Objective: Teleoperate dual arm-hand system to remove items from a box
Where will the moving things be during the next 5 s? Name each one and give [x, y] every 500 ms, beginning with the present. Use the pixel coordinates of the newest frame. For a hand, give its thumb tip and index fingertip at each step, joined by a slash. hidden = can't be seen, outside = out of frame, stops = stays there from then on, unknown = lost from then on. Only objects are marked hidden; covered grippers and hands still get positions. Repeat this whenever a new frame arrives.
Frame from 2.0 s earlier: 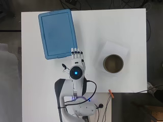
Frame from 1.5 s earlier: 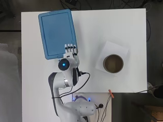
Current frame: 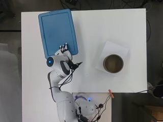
blue plastic lid: [58, 34] [57, 27] [38, 21] [21, 55] [23, 73] [21, 70] [21, 69] [22, 68] stops
red snack packet: hidden hidden [61, 37] [61, 37] [61, 37] [61, 37] hidden hidden hidden [64, 39] [64, 39]
white five-fingered robot hand: [59, 53]/[60, 46] [56, 46]/[54, 42] [34, 29]/[31, 23] [14, 53]/[6, 49] [23, 72]/[17, 70] [21, 65]/[15, 56] [35, 55]/[33, 47] [50, 45]/[52, 37] [59, 39]/[62, 31] [58, 39]/[60, 31] [59, 39]/[61, 29]

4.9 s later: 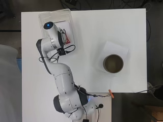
red snack packet: [64, 39] hidden hidden [73, 45] [72, 45] [72, 45] [72, 45] hidden [71, 46] [73, 47] [80, 52]
white five-fingered robot hand: [58, 39]/[60, 28] [63, 41]/[67, 33] [66, 43]/[68, 36] [69, 46]/[69, 39] [69, 46]/[69, 39] [68, 45]/[69, 38] [68, 45]/[69, 38] [68, 44]/[70, 37] [65, 43]/[64, 34] [69, 46]/[69, 40] [77, 52]/[78, 46]

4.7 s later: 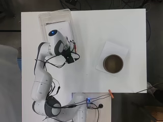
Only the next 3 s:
red snack packet: [73, 48] [84, 55] [95, 62] [106, 67] [112, 66] [112, 63] [113, 65]
white five-fingered robot hand: [71, 47]/[71, 42] [82, 55]/[83, 49] [93, 63]/[95, 57] [104, 69]/[107, 63] [110, 68]/[114, 60] [100, 65]/[108, 53] [89, 65]/[100, 49]

